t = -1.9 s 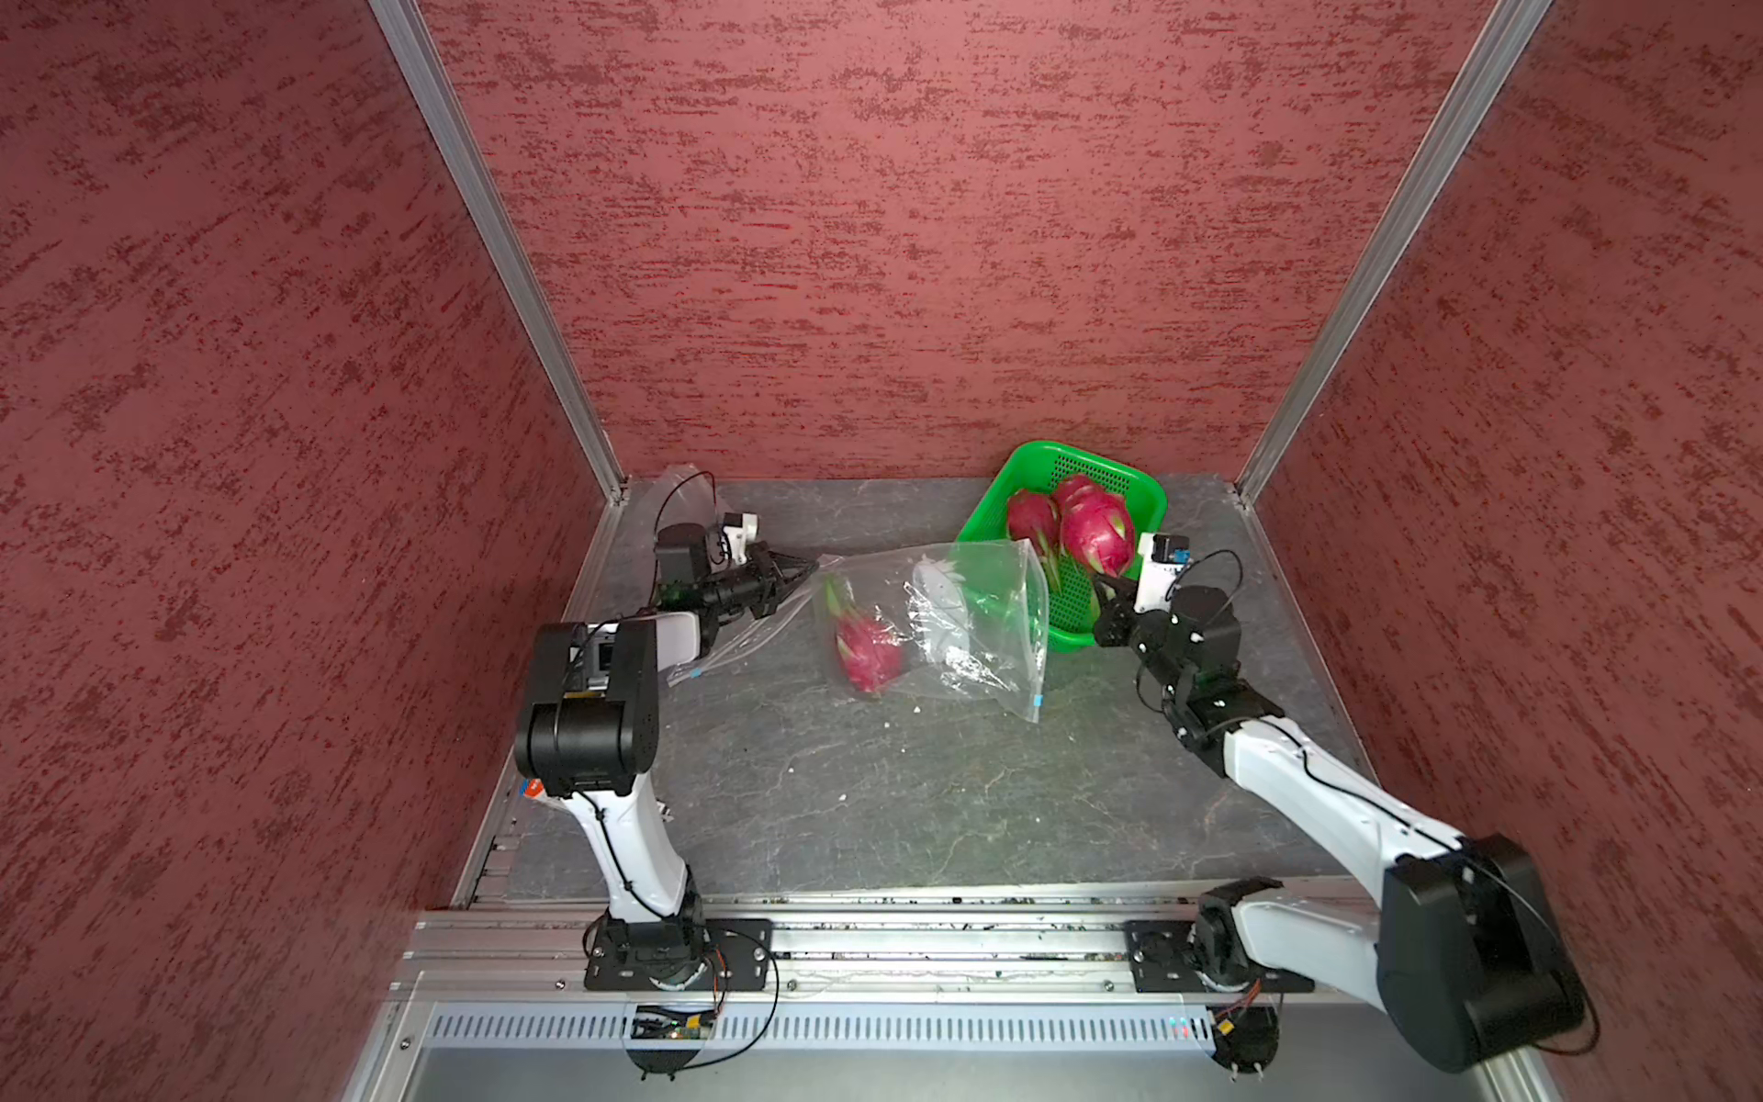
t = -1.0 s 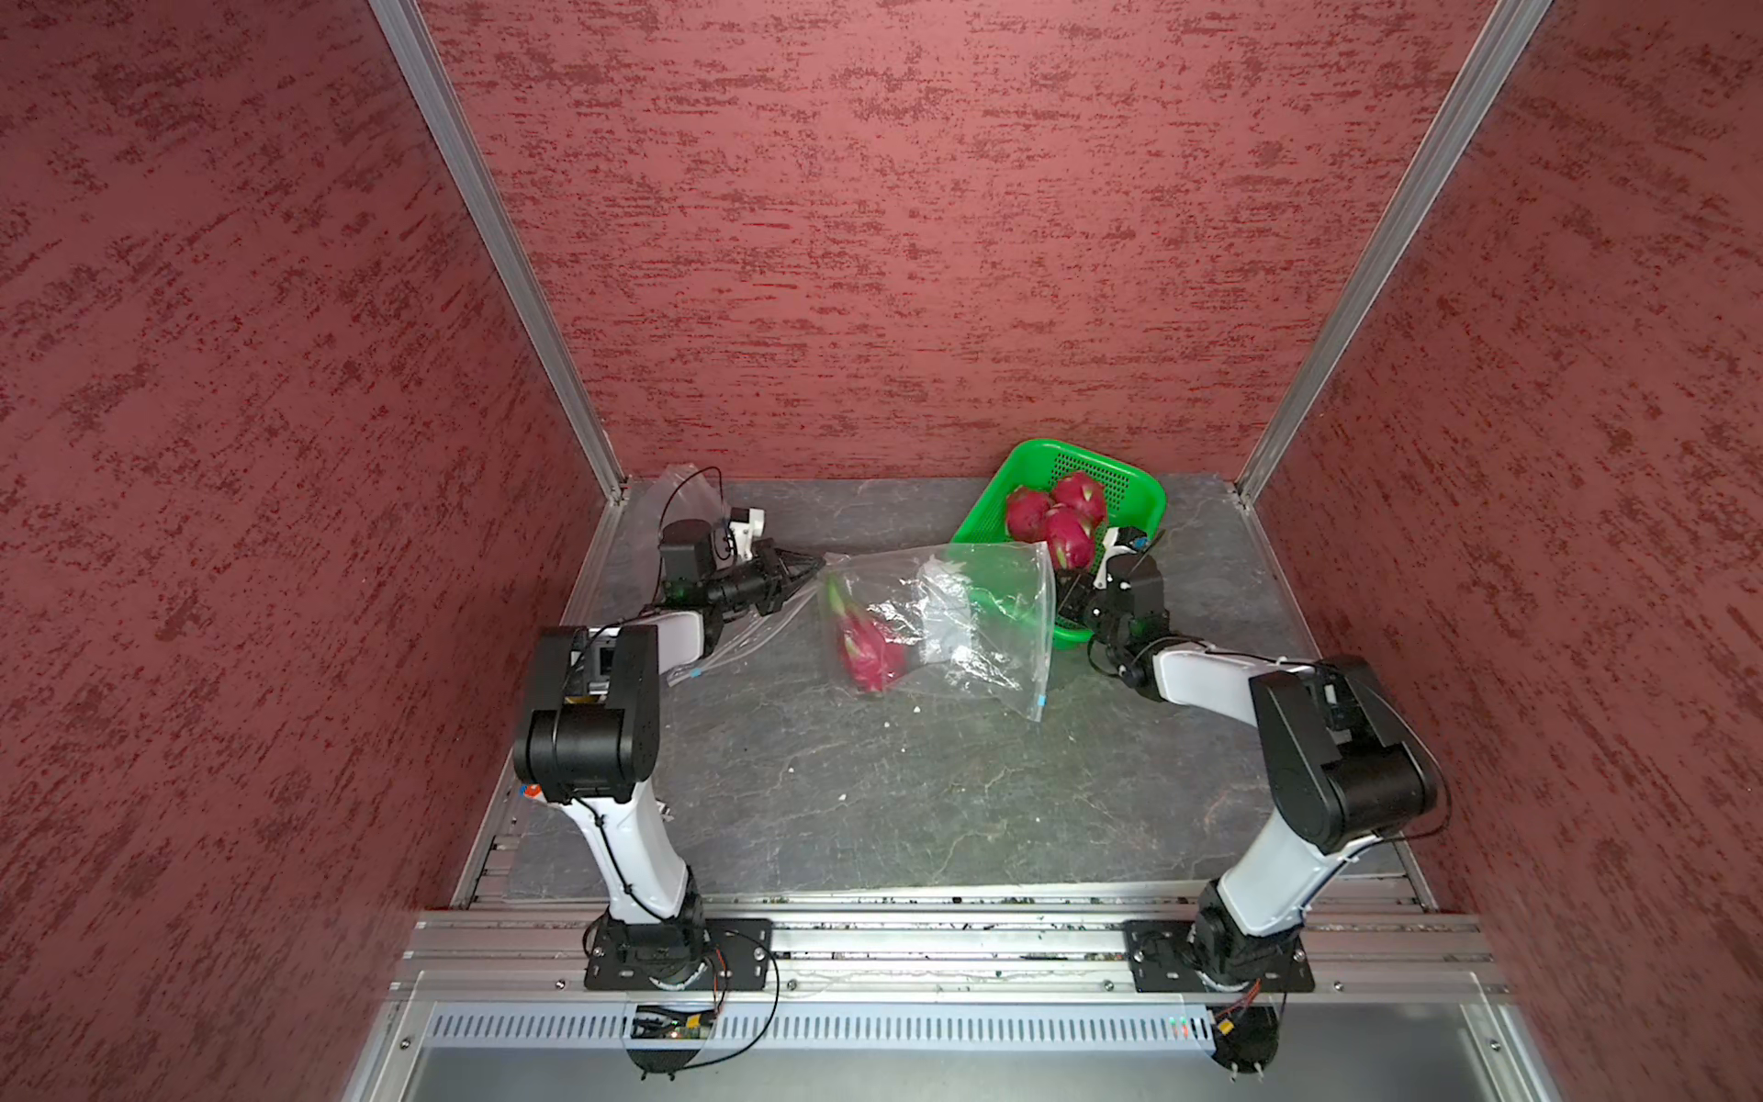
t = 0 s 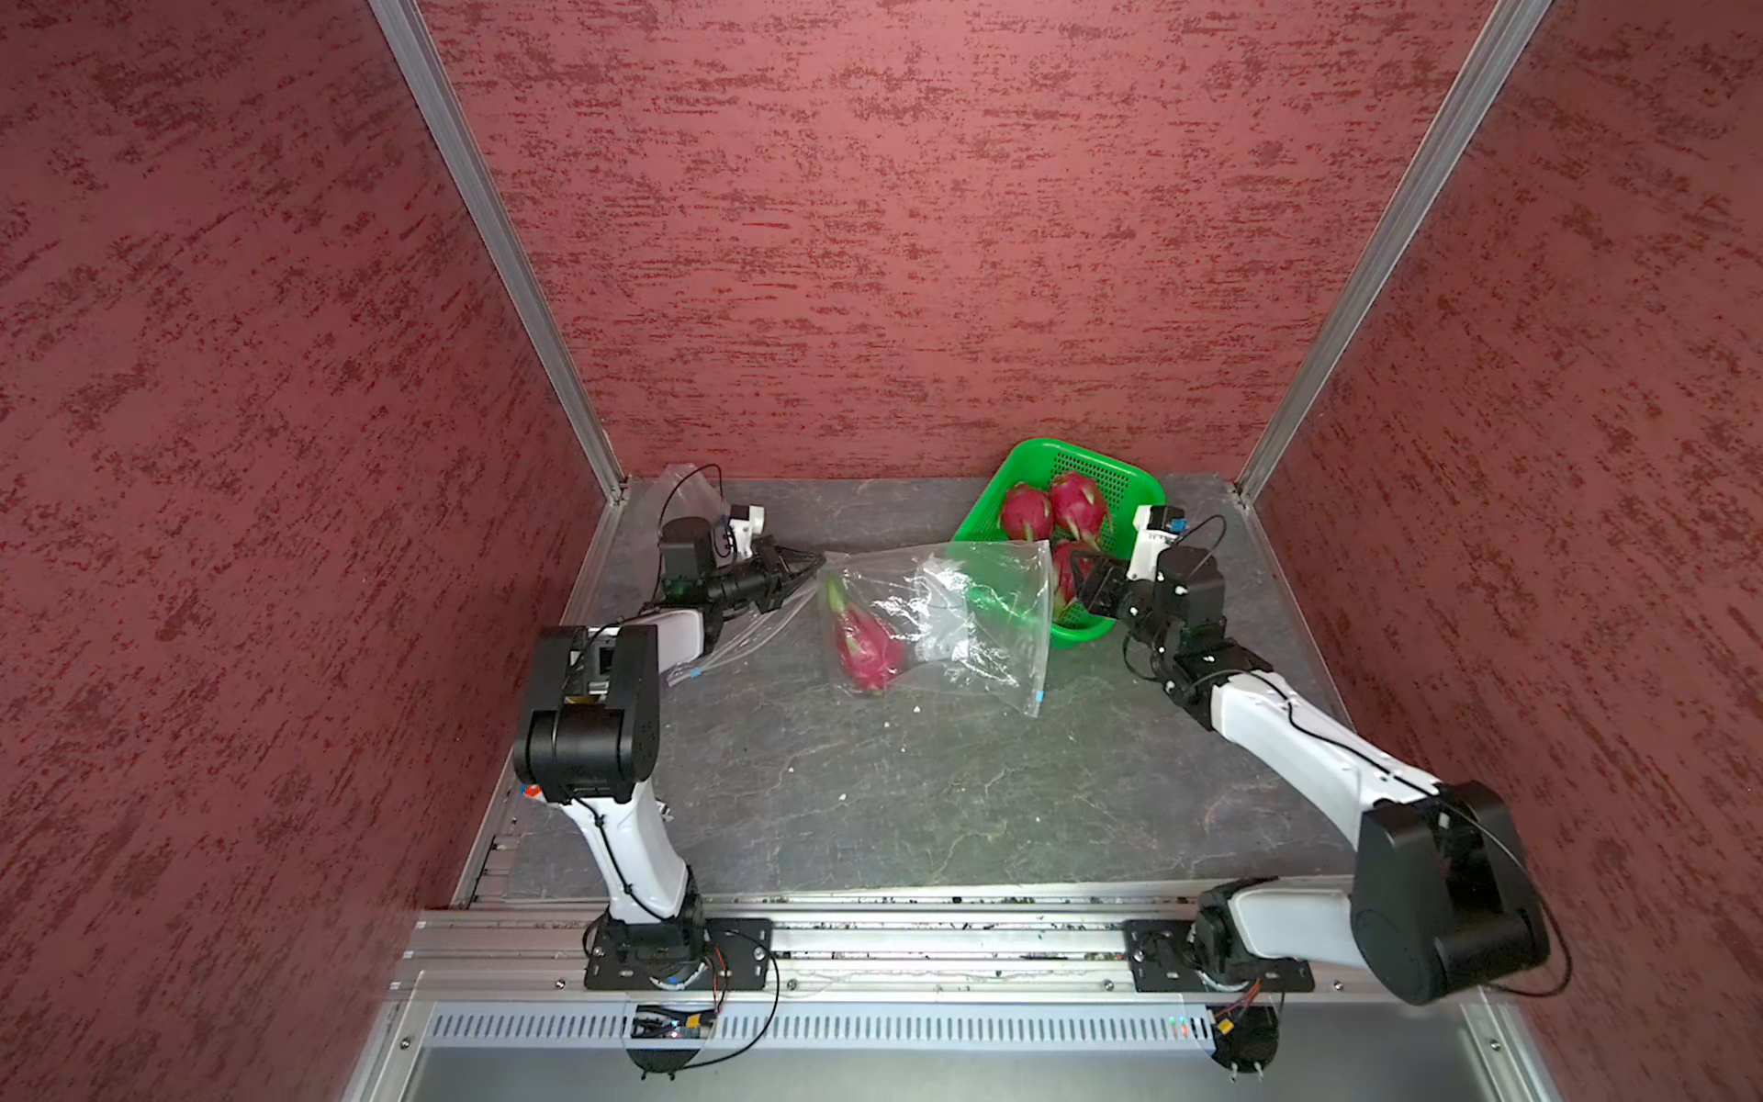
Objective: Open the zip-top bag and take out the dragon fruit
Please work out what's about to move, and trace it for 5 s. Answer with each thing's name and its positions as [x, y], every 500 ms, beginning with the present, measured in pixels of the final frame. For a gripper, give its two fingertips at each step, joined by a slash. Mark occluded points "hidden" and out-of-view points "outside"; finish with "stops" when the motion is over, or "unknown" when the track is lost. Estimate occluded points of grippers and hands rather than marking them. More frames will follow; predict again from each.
robot's left gripper: [824, 558]/[824, 558] [832, 553]/[832, 553] [842, 537]/[842, 537] [824, 581]/[832, 563] [827, 580]/[837, 562] [854, 579]/[860, 566] [857, 591]/[863, 579] [847, 571]/[865, 558] [919, 612]/[943, 609] [939, 603]/[960, 603] [956, 614]/[956, 614]
robot's right gripper: [1073, 555]/[1099, 561] [1039, 606]/[1040, 606] [985, 625]/[985, 624] [968, 639]/[970, 638] [969, 625]/[972, 625] [955, 629]/[958, 628] [953, 630]/[963, 631] [933, 630]/[940, 630] stops

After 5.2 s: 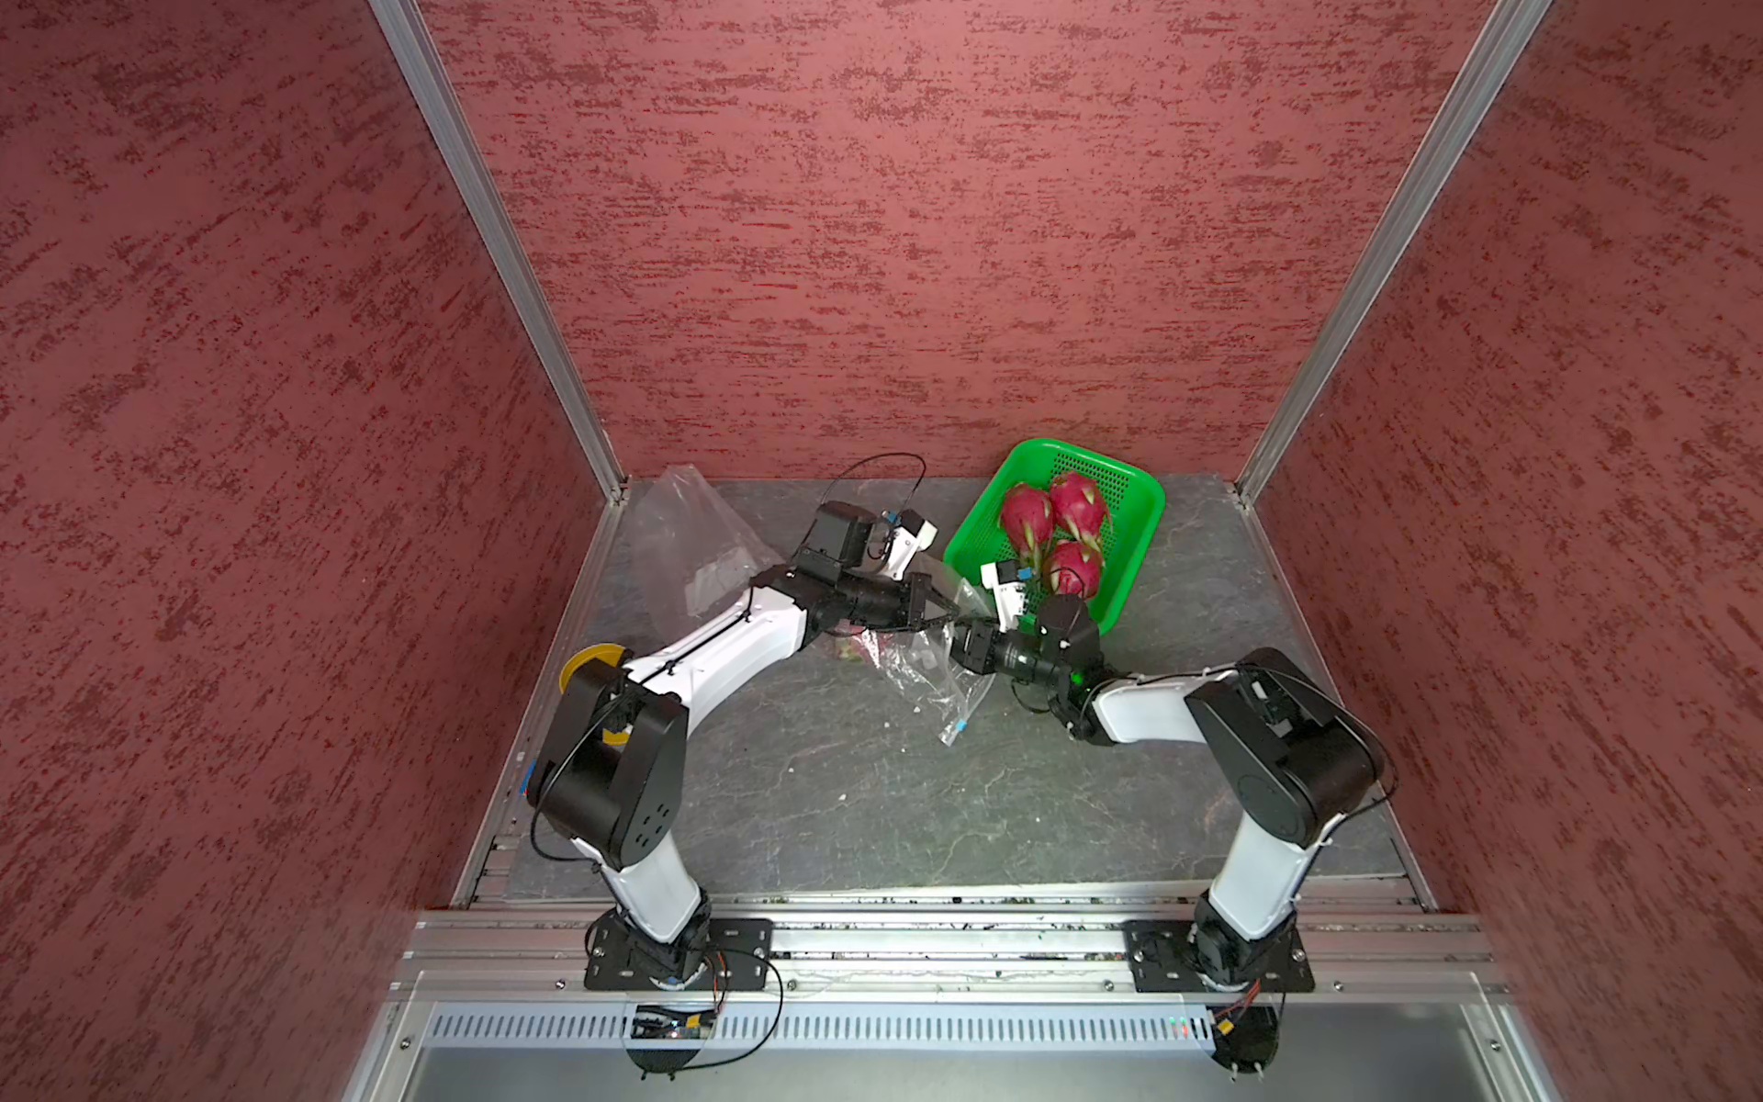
robot's left gripper: [960, 614]/[960, 614] [978, 594]/[978, 594] [989, 587]/[989, 587] [971, 566]/[971, 566] [891, 525]/[904, 515] [839, 561]/[852, 547] [855, 587]/[868, 574] [855, 612]/[868, 598] [860, 619]/[872, 605] [858, 634]/[871, 619] [871, 633]/[884, 619]
robot's right gripper: [928, 627]/[935, 627] [919, 612]/[927, 613] [884, 617]/[892, 618] [884, 586]/[894, 591] [903, 602]/[914, 609] [893, 606]/[899, 610] [879, 601]/[885, 607] [887, 589]/[902, 602] [894, 590]/[919, 605] stops

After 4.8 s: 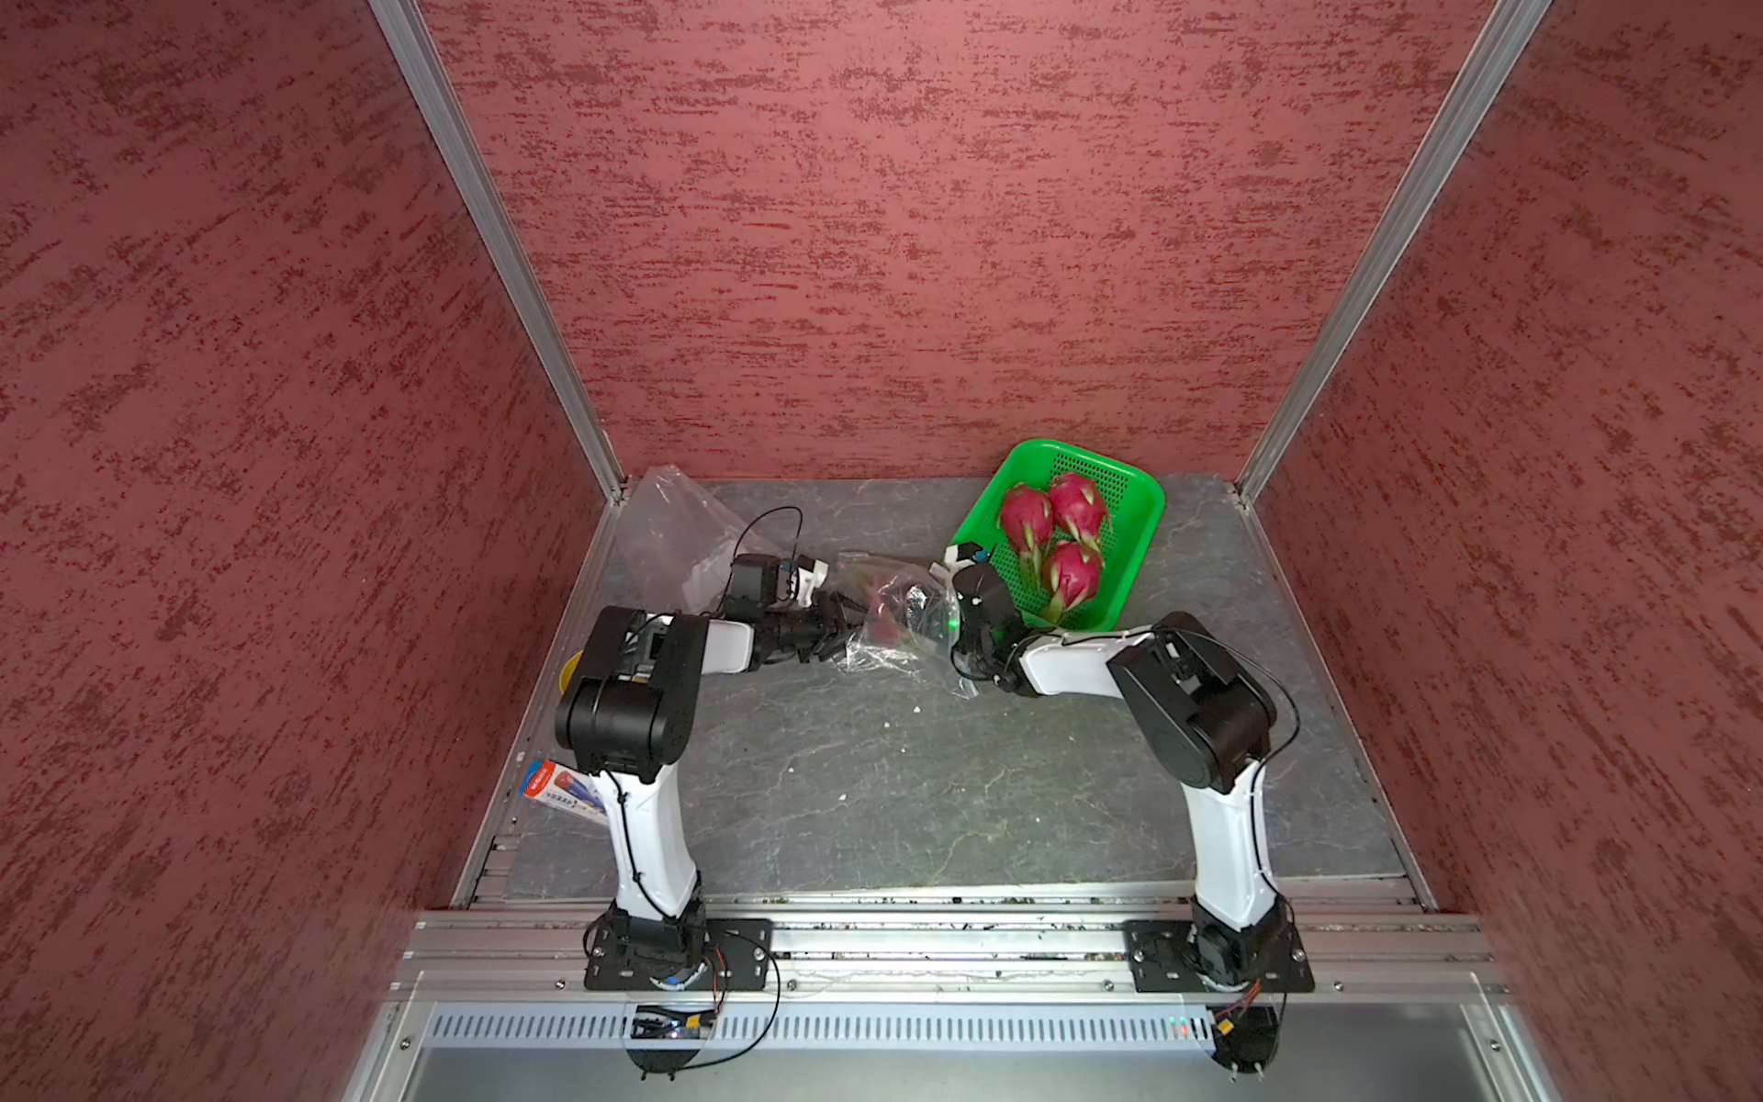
pink dragon fruit: [884, 617] [879, 614] [888, 628] [917, 637] [929, 638] [941, 639] [952, 636] [970, 632] [1014, 632] [1055, 623] [1045, 567]
clear zip-top bag: [898, 614] [892, 614] [900, 628] [923, 639] [936, 640] [949, 641] [937, 621] [891, 582] [869, 572] [865, 565] [896, 580]
robot's left gripper: [866, 633]/[879, 619] [871, 632]/[884, 618] [836, 606]/[860, 578] [839, 631]/[862, 603] [856, 672]/[881, 648] [880, 695]/[904, 682] [847, 639]/[847, 639] [802, 585]/[802, 585] [776, 579]/[776, 579] [775, 578]/[775, 578] [801, 607]/[801, 607]
robot's right gripper: [886, 597]/[919, 613] [880, 591]/[912, 607] [891, 608]/[918, 622] [927, 624]/[951, 638] [945, 630]/[967, 644] [956, 621]/[977, 632] [964, 616]/[984, 627] [977, 616]/[997, 628] [1012, 622]/[1030, 634] [1065, 606]/[1085, 619] [1050, 545]/[1072, 558]

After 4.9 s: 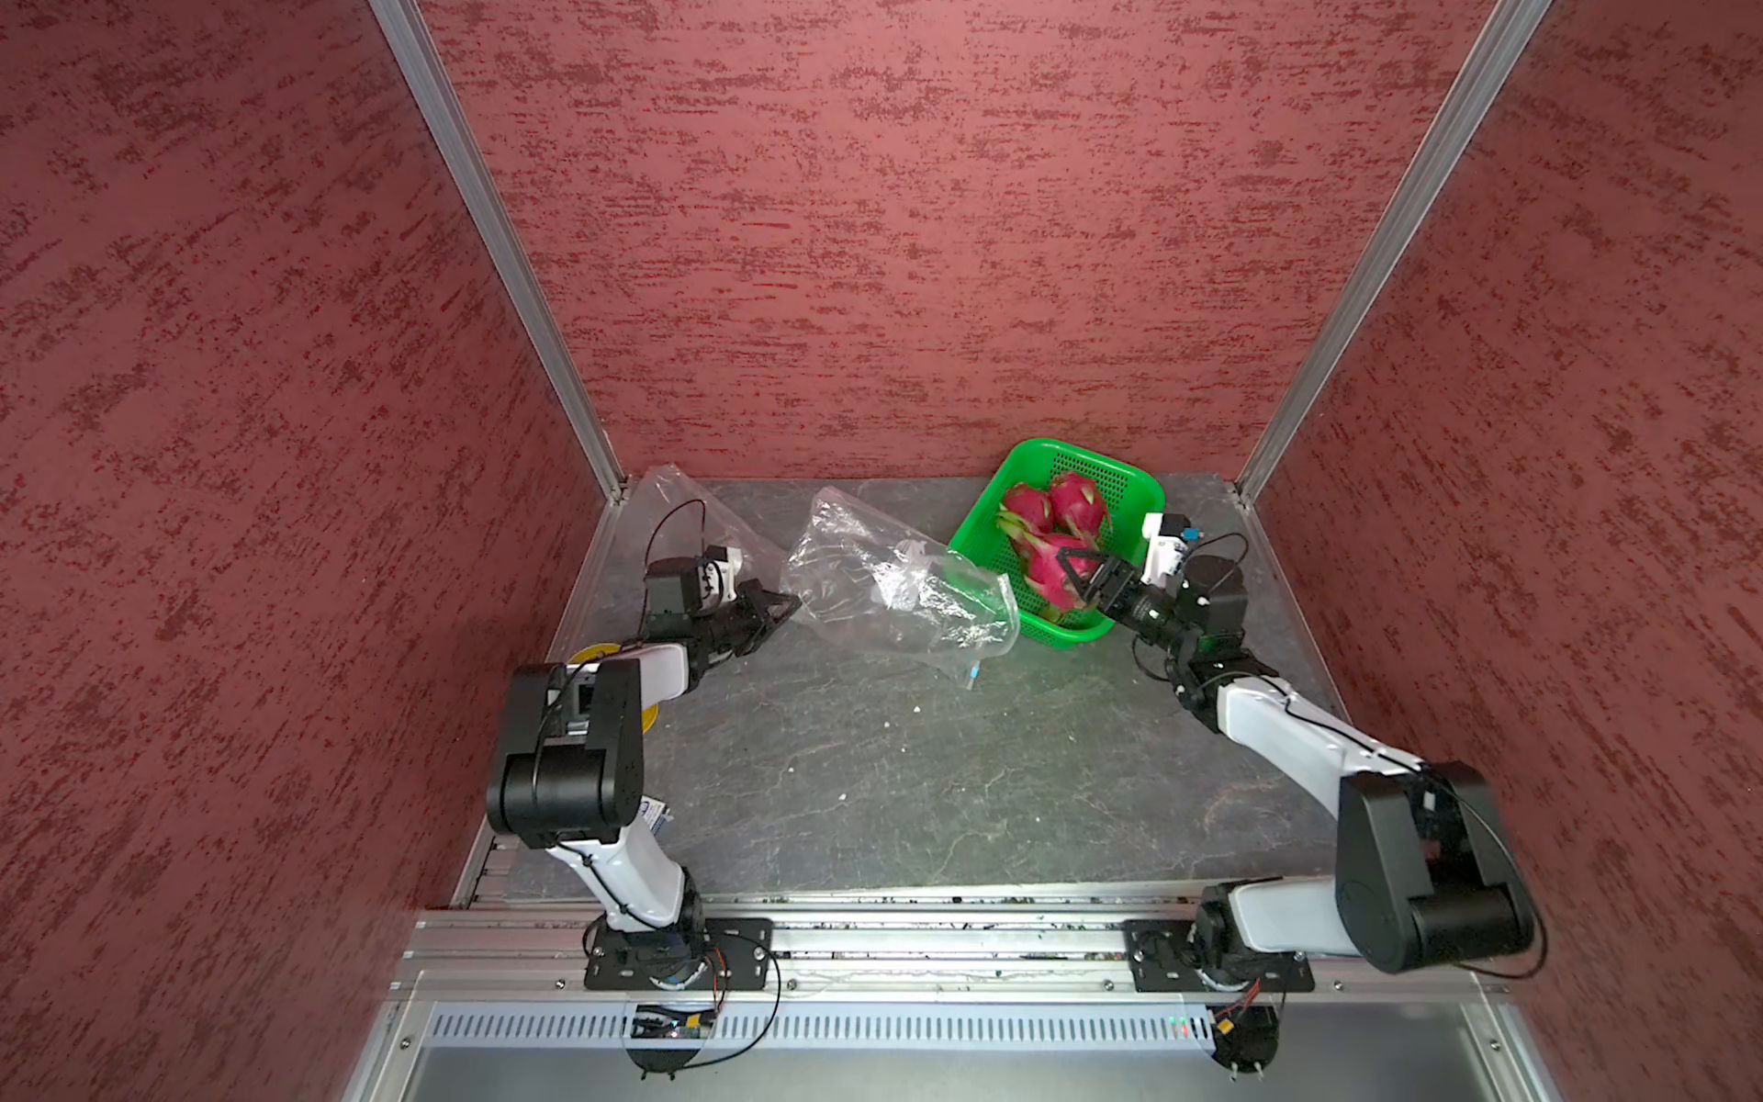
pink dragon fruit: [1052, 570] [1017, 554] [1011, 554] [1021, 570] stops
clear zip-top bag: [895, 579] [901, 584] [901, 581] [895, 577] [847, 545] [805, 503] stops
robot's left gripper: [800, 602]/[800, 602] [802, 607]/[802, 607] [800, 605]/[800, 605] [799, 605]/[799, 605] [753, 549]/[753, 549] [704, 509]/[704, 509] [689, 532]/[710, 494] [665, 530]/[710, 502] [644, 613]/[708, 595] [643, 597]/[706, 583] [702, 623]/[762, 622]
robot's right gripper: [1062, 555]/[1083, 568] [1020, 539]/[1048, 552] [1011, 547]/[1044, 560] [1009, 536]/[1051, 551] [1047, 524]/[1096, 534] [1099, 573]/[1157, 590] [1138, 611]/[1205, 634] [1159, 616]/[1228, 636] stops

